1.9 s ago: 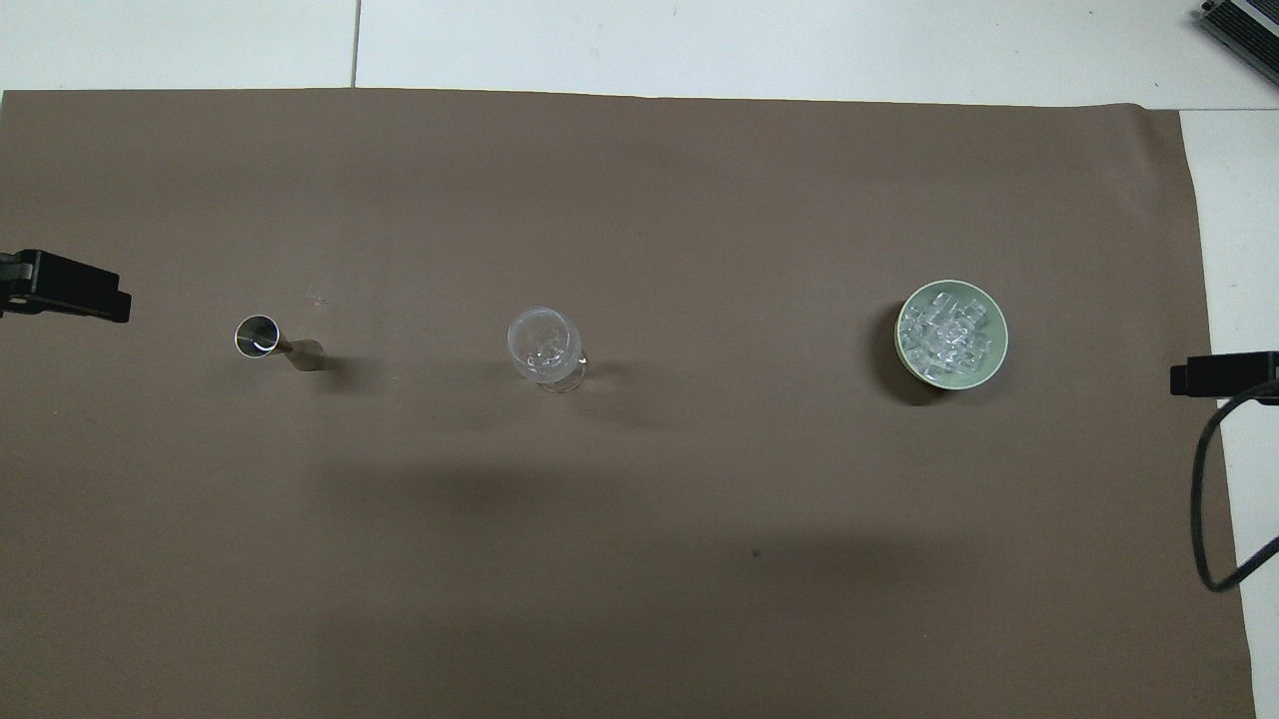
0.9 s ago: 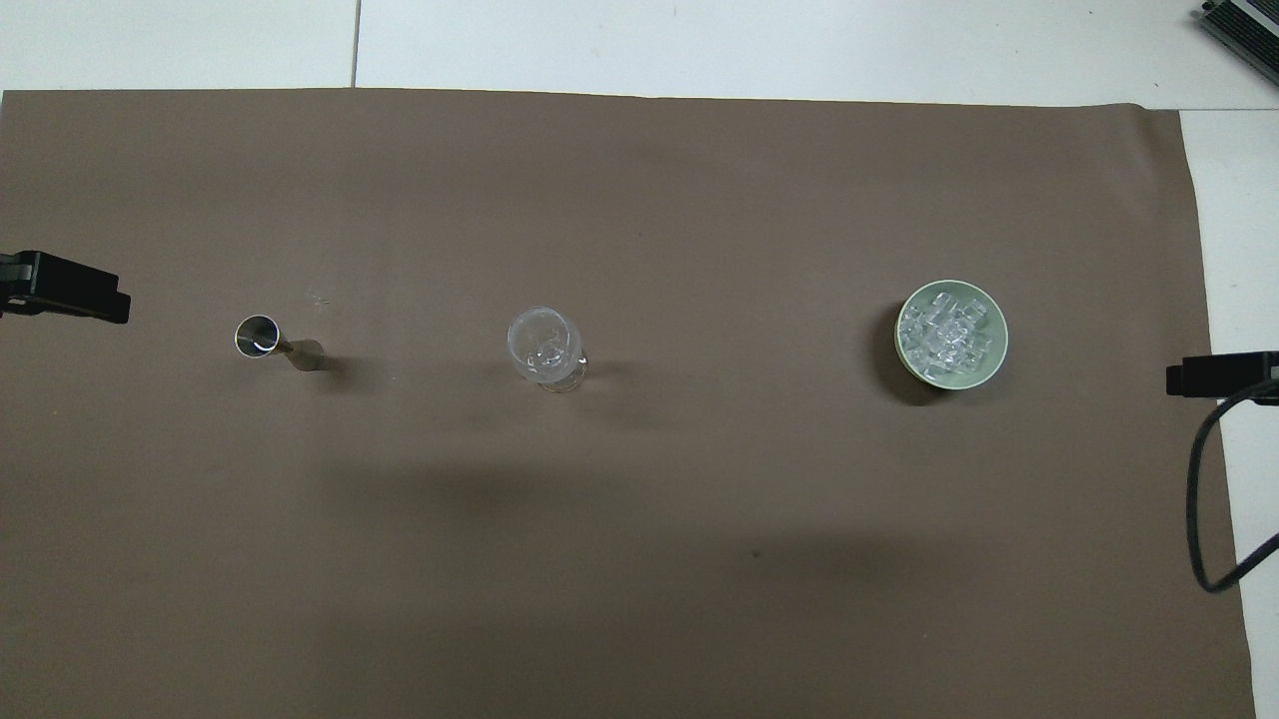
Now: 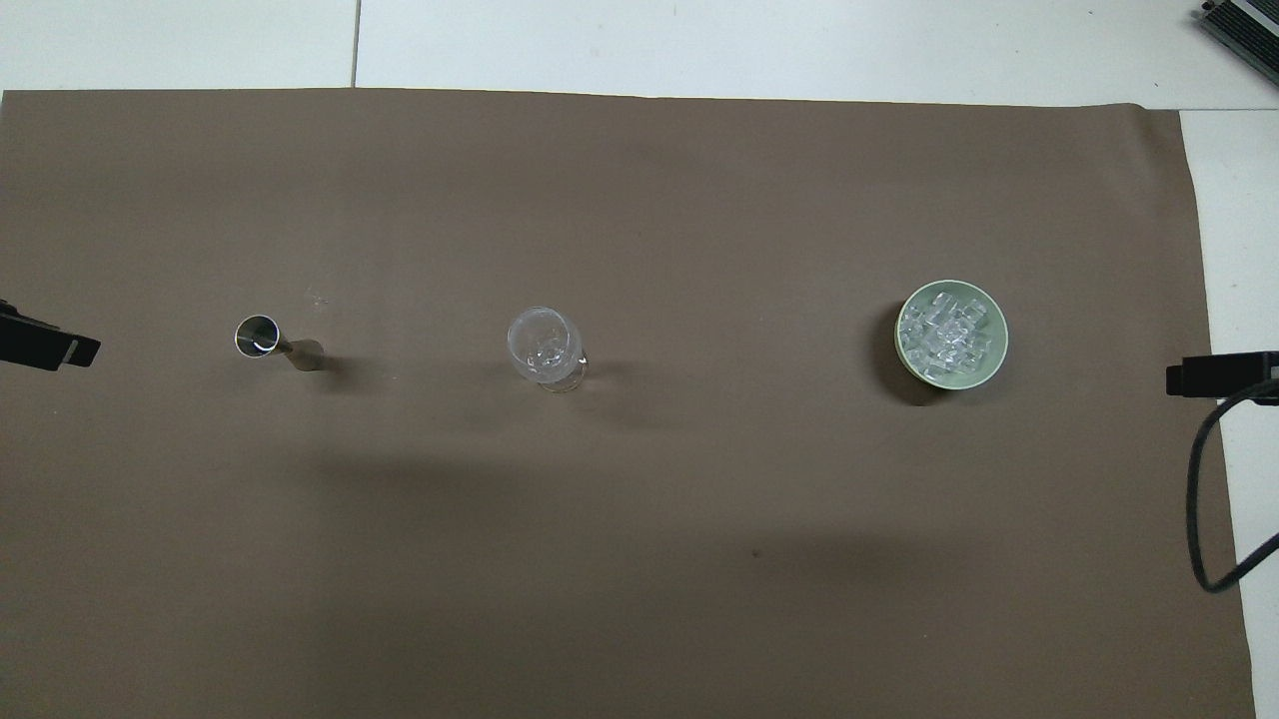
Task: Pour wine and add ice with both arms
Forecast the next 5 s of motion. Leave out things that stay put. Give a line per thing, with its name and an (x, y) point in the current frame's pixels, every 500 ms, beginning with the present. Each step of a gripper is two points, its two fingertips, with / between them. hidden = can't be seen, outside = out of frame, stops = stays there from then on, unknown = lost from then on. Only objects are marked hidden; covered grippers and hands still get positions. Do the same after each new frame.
robot's left gripper: (84, 350)/outside (94, 380)/(66, 318) (161, 381)/(165, 312) (155, 381)/(159, 311) (219, 373)/(223, 306) (247, 373)/(249, 306) (265, 378)/(270, 312) (278, 374)/(283, 315) (283, 371)/(288, 321) stops

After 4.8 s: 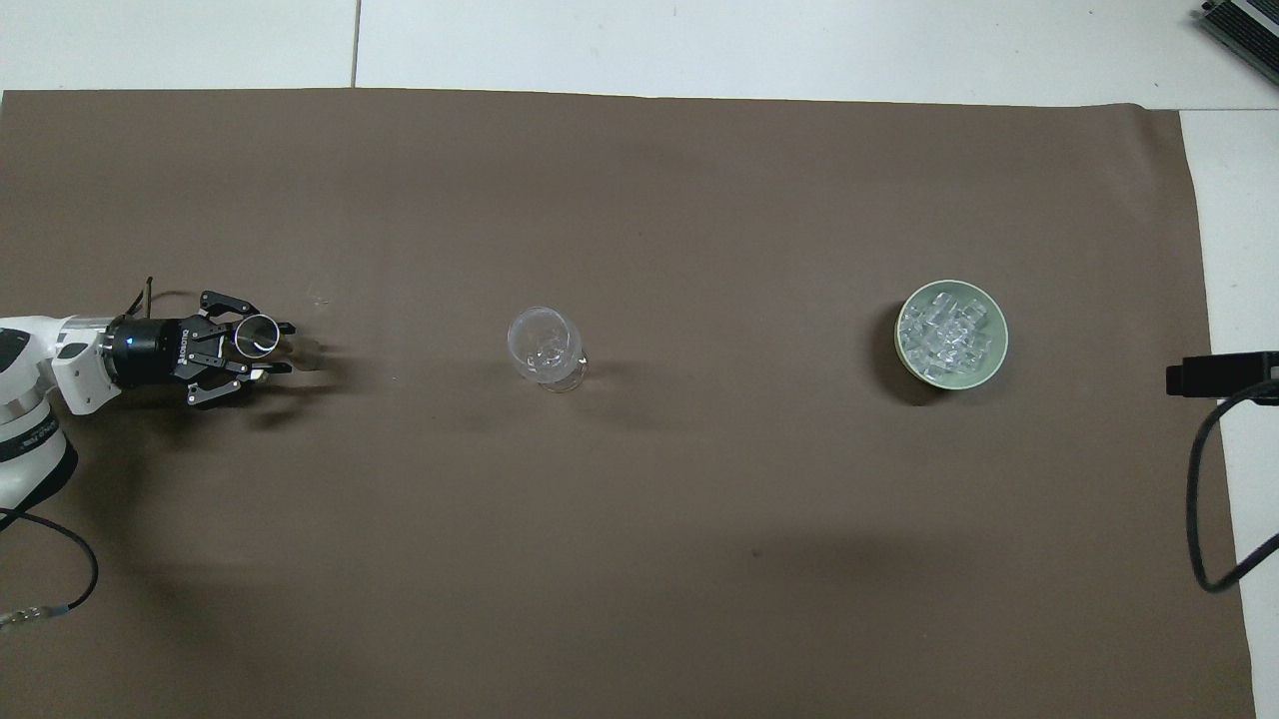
metal jigger: (280, 346) (282, 349) (287, 345) (294, 337) (312, 317) (371, 313) (416, 306) (432, 294) (445, 300) (454, 307) (460, 314)
robot's left gripper: (286, 365)/(289, 329) (290, 363)/(293, 337) (292, 360)/(293, 341) (306, 347)/(308, 328) (321, 330)/(324, 308) (387, 327)/(390, 305) (431, 320)/(435, 298) (446, 308)/(449, 285) (457, 317)/(460, 294) (469, 324)/(473, 302) (464, 335)/(468, 312)

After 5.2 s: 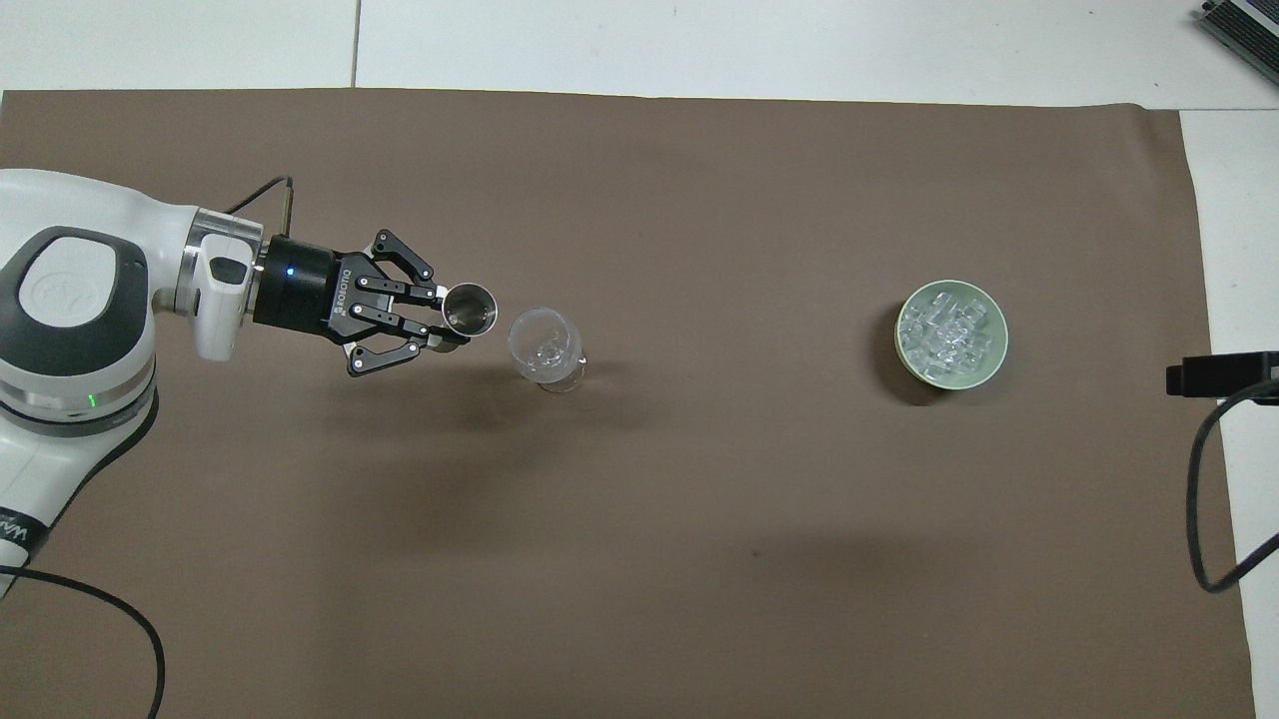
metal jigger: (462, 318) (470, 322) (483, 325) (487, 334) (484, 341) (485, 343) stops
robot's left gripper: (466, 334)/(469, 311) (471, 340)/(474, 318) (481, 342)/(484, 319) (481, 351)/(483, 328) (478, 359)/(479, 338) (483, 361)/(483, 340) (480, 364)/(479, 343) (480, 369)/(477, 348) stops

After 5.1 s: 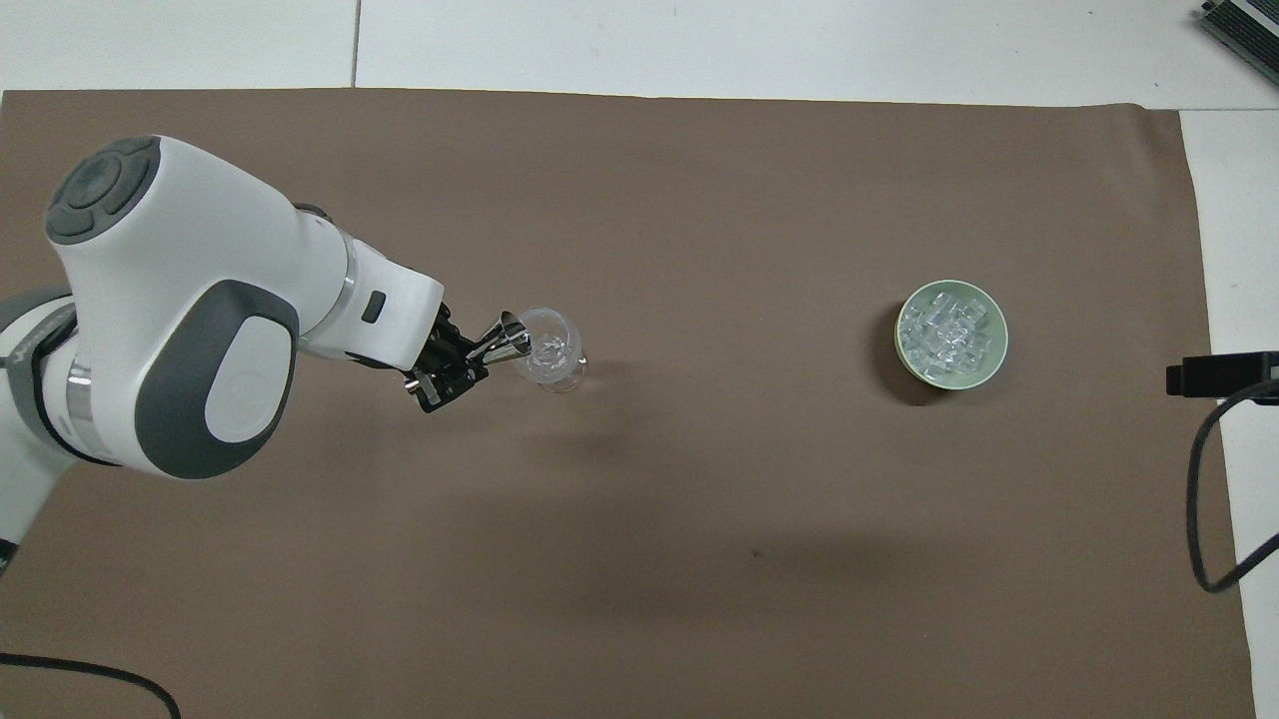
metal jigger: (480, 354) (462, 362) (464, 365) (465, 369) (469, 369) (473, 371) (468, 370) (442, 356) (371, 321) (283, 322) (229, 364)
robot's left gripper: (478, 372)/(471, 352) (468, 376)/(460, 357) (473, 379)/(463, 360) (482, 386)/(471, 367) (479, 379)/(468, 362) (480, 383)/(467, 364) (477, 383)/(466, 365) (458, 369)/(445, 350) (379, 333)/(371, 315) (284, 340)/(285, 320) (217, 391)/(221, 371)

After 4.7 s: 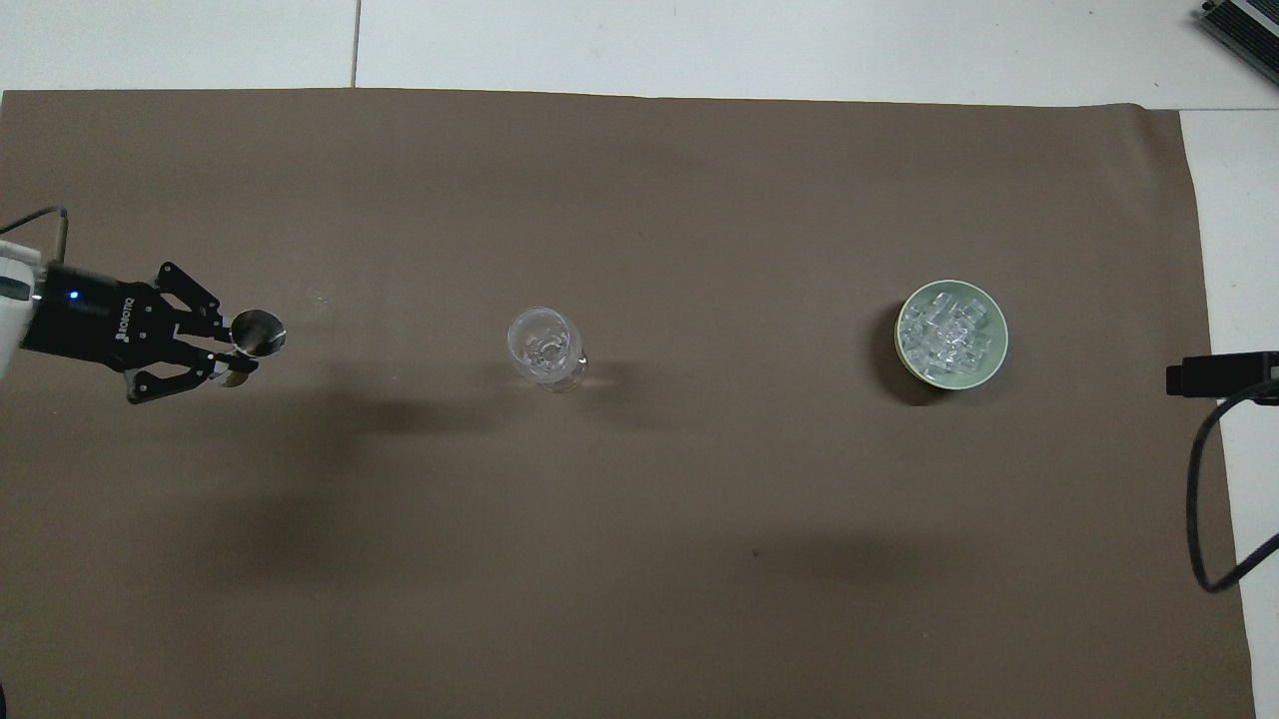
metal jigger: (248, 344) (219, 375) (206, 383) (210, 383) (219, 387) (222, 390) stops
robot's left gripper: (253, 363)/(255, 343) (213, 398)/(217, 378) (219, 391)/(220, 372) (227, 394)/(229, 375) (233, 397)/(234, 379) (236, 400)/(238, 382) (237, 402)/(239, 384) (231, 416)/(236, 371) (213, 432)/(220, 361) (163, 429)/(171, 356) (82, 394)/(96, 318)
robot's right gripper: outside/(1180, 380) outside/(1214, 391) (1240, 329)/(1126, 334) (1067, 276)/(984, 292) (1015, 309)/(942, 329) (1007, 327)/(937, 346) (996, 330)/(938, 345) (991, 322)/(937, 335) (988, 322)/(933, 335) (971, 314)/(925, 325) (969, 316)/(923, 327)

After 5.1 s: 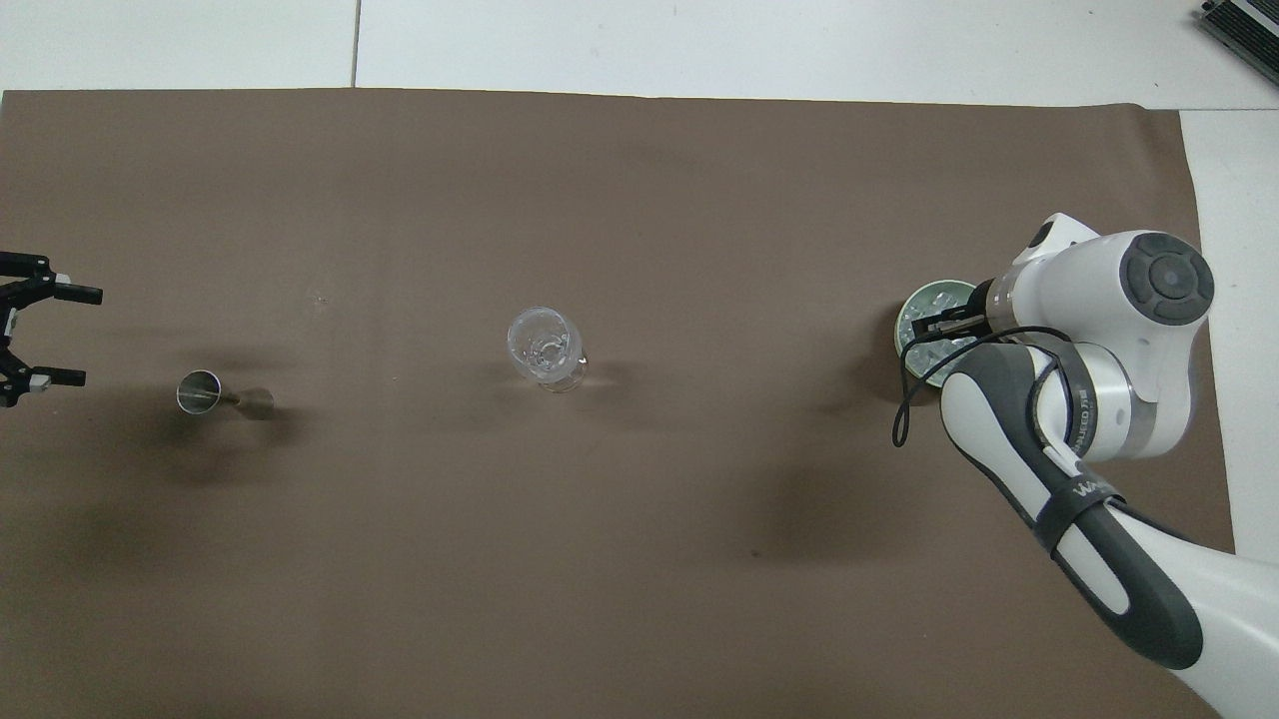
robot's left gripper: (80, 377)/(95, 301) (160, 347)/(152, 281) (228, 343)/(150, 295) (189, 336)/(70, 319) (158, 334)/(30, 324) (132, 334)/(3, 329) (132, 334)/(4, 330) (118, 330)/outside (86, 320)/outside (86, 316)/outside (83, 289)/outside
robot's right gripper: (969, 317)/(923, 328) (967, 327)/(924, 336) (964, 329)/(928, 338) (959, 330)/(936, 336) (960, 328)/(943, 332) (979, 318)/(962, 321) (971, 297)/(950, 299) (885, 306)/(863, 306) (777, 340)/(754, 338) (661, 347)/(638, 343) (610, 357)/(587, 354)

